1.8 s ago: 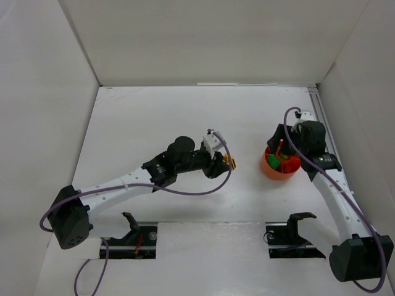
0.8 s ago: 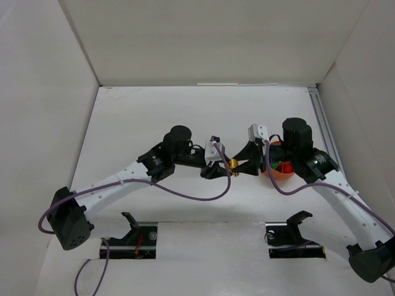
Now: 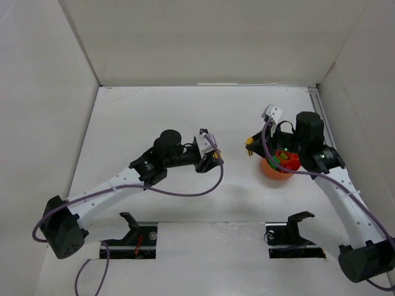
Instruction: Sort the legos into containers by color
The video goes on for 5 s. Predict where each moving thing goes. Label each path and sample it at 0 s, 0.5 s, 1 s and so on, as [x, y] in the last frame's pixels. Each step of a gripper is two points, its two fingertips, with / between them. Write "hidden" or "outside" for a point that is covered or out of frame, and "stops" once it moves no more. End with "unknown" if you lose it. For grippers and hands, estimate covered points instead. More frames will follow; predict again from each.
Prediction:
yellow lego piece: [249, 146] [277, 139] hidden hidden hidden [299, 149] [299, 158] [297, 160] [296, 161] stops
yellow lego piece: [217, 156] [219, 129] hidden hidden hidden hidden hidden hidden hidden hidden hidden
robot's left gripper: [221, 153]/[224, 160] [218, 124]/[223, 127] [222, 127]/[228, 128] [225, 124]/[230, 126] [227, 123]/[232, 124] [227, 122]/[233, 123] [236, 117]/[241, 118] [254, 125]/[260, 127] stops
robot's right gripper: [246, 145]/[249, 139] [276, 132]/[284, 131] [297, 133]/[305, 135] [297, 132]/[305, 133] [297, 132]/[305, 134] [300, 138]/[308, 140] [300, 148]/[308, 150] [295, 150]/[303, 152] [294, 150]/[302, 152] [294, 150]/[302, 152] [295, 154]/[303, 156]

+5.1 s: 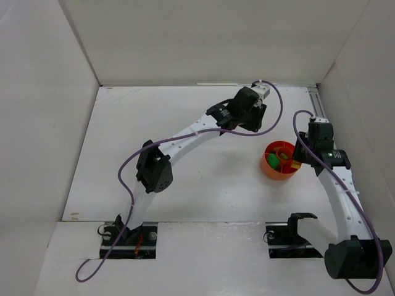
yellow lego piece: [296, 164] [296, 165] [296, 165] [296, 165] [296, 165] [296, 164] [296, 160] [296, 154] [296, 149] hidden hidden
robot's left gripper: [254, 123]/[260, 126] [253, 122]/[258, 124] [250, 120]/[256, 122] [249, 119]/[255, 122] [248, 119]/[253, 121] [248, 119]/[253, 121] [246, 122]/[252, 124] stops
robot's right gripper: [295, 154]/[303, 156] [295, 154]/[303, 156] [295, 155]/[303, 157] [295, 155]/[303, 157] [295, 155]/[303, 157] [295, 153]/[303, 155] [295, 149]/[303, 151] [295, 144]/[303, 145] [296, 137]/[303, 139] [297, 142]/[304, 145] [294, 145]/[306, 150]

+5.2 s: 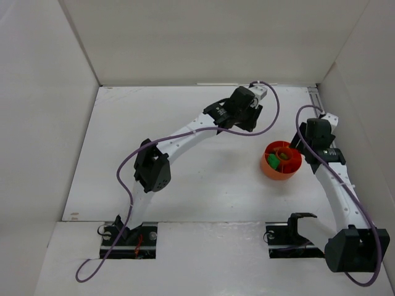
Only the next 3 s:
robot's left gripper: [250, 123]/[255, 126] [290, 127]/[294, 132] [297, 131]/[302, 135] [300, 135]/[304, 139] [297, 144]/[301, 148] [295, 144]/[301, 150] [290, 142]/[303, 156]
robot's right gripper: [297, 143]/[314, 150] [314, 128]/[337, 140] [342, 138]/[366, 155] [346, 142]/[369, 160] [344, 143]/[368, 161] stops

